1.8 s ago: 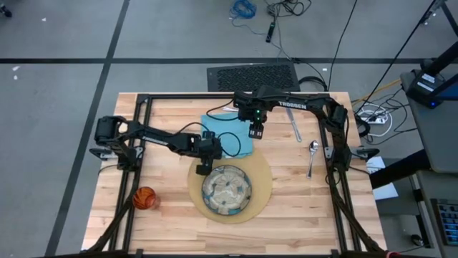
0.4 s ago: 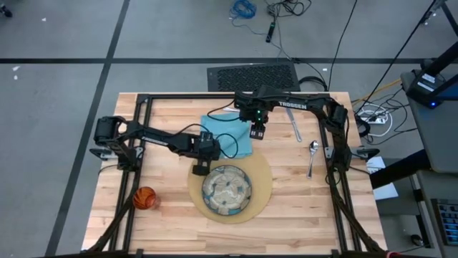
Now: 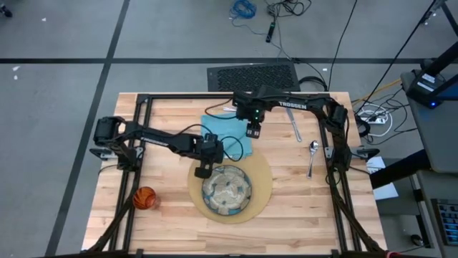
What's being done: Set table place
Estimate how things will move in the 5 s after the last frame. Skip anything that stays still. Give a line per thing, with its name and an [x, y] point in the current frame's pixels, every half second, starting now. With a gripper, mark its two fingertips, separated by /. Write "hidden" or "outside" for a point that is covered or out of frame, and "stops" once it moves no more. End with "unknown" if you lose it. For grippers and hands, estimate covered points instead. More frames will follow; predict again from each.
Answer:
robot's left gripper: [215, 157]/[215, 157] [207, 145]/[207, 145] [207, 143]/[207, 143] [207, 143]/[207, 143] [204, 144]/[204, 144] [207, 158]/[207, 158] [208, 154]/[207, 159] [207, 153]/[206, 159] [207, 153]/[207, 158] [207, 157]/[207, 157] [209, 151]/[209, 151]
robot's right gripper: [253, 129]/[254, 122] [248, 123]/[248, 123] [246, 126]/[246, 126] [249, 134]/[249, 134] [254, 139]/[254, 139] [257, 127]/[257, 127] [258, 129]/[259, 124] stops

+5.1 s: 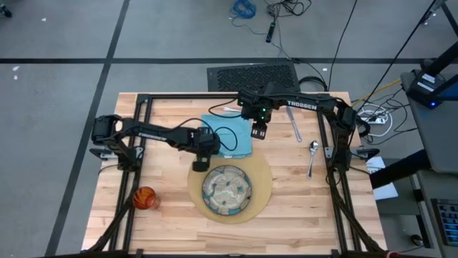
robot's left gripper: [209, 151]/[209, 151] [202, 153]/[202, 153] [203, 155]/[203, 155] [202, 156]/[202, 162] [204, 141]/[203, 148] [205, 129]/[205, 136] [205, 114]/[205, 120] stops
robot's right gripper: [259, 130]/[260, 124] [260, 130]/[261, 124] [260, 130]/[261, 124] [260, 130]/[262, 124] [249, 130]/[251, 125] [244, 120]/[246, 115] [245, 116]/[247, 111] [244, 115]/[245, 111] [244, 117]/[246, 113] stops

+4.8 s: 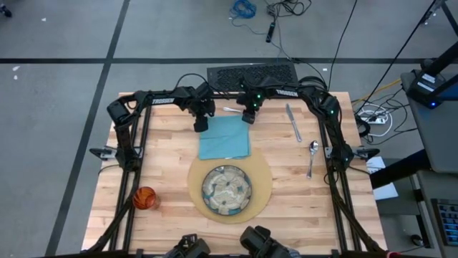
light blue cloth napkin: [224, 137] [225, 135] [225, 134] [227, 132] [232, 129] [232, 129] [232, 129] [232, 129] [228, 126] [222, 125] [221, 136]
robot's left gripper: [205, 115]/[206, 121] [205, 117]/[205, 119] [207, 113]/[207, 113] [200, 115]/[200, 115] [208, 115]/[208, 116] [210, 105]/[210, 111] [210, 104]/[210, 110] [212, 106]/[212, 110] [210, 108]/[210, 108] [201, 111]/[201, 111] [200, 122]/[200, 122]

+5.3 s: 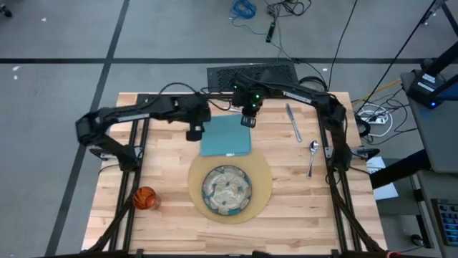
light blue cloth napkin: [225, 135] [226, 138] [228, 142] stops
robot's left gripper: [203, 119]/[203, 119] [204, 122]/[204, 122] [205, 135]/[205, 135] [206, 140]/[206, 140] [203, 146]/[203, 146] [204, 147]/[204, 147] [204, 149]/[204, 149] [203, 147]/[203, 150] [202, 130]/[201, 134] [193, 138]/[193, 142] [200, 139]/[203, 141]
robot's right gripper: [246, 116]/[246, 116] [246, 123]/[246, 123] [249, 136]/[249, 136] [247, 144]/[247, 144] [248, 148]/[248, 148] [251, 151]/[251, 151] [250, 153]/[250, 153] [250, 155]/[252, 150] [252, 150]/[254, 142] [271, 134]/[274, 127] [256, 137]/[259, 132]

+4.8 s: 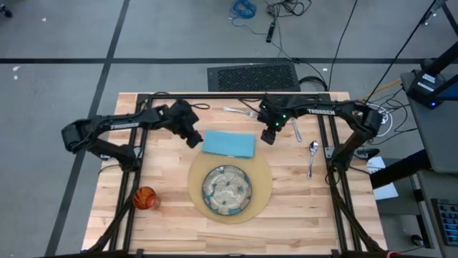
robot's left gripper: [201, 138]/[202, 141] [203, 138]/[205, 139] [205, 138]/[207, 139] [207, 140]/[209, 141] [207, 139]/[210, 140] [205, 139]/[207, 140] [203, 139]/[205, 140] [206, 138]/[209, 139] [207, 140]/[209, 141] [211, 138]/[211, 138] [204, 144]/[204, 144]
robot's right gripper: [263, 139]/[266, 133] [256, 136]/[260, 132] [254, 137]/[258, 133] [253, 138]/[257, 135] [251, 141]/[256, 139] [251, 141]/[256, 138] [251, 141]/[256, 138] [249, 141]/[254, 139] [250, 140]/[251, 139] [246, 135]/[246, 135] [239, 126]/[239, 126]

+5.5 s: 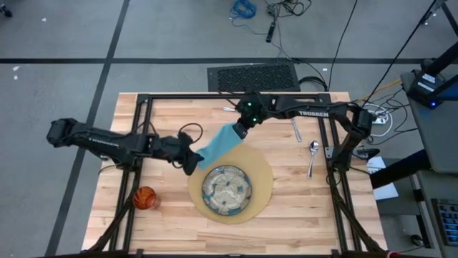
light blue cloth napkin: [219, 145] [210, 156] [202, 167] [197, 174] [195, 174] [192, 173] [187, 171] [186, 165] stops
robot's left gripper: [204, 159]/[204, 159] [201, 173]/[201, 173] [197, 189]/[197, 189] [196, 199]/[196, 199] [197, 202]/[197, 202] [197, 206]/[198, 212] [188, 183]/[188, 190] [182, 173]/[182, 180] [185, 169]/[185, 176] [183, 164]/[186, 169] [174, 173]/[177, 178]
robot's right gripper: [233, 127]/[233, 127] [221, 134]/[221, 134] [206, 139]/[206, 139] [199, 149]/[199, 149] [199, 149]/[199, 149] [198, 149]/[198, 149] [196, 150]/[196, 150] [195, 141]/[196, 139] [202, 123]/[205, 118] [227, 95]/[230, 90] [232, 97]/[235, 92]

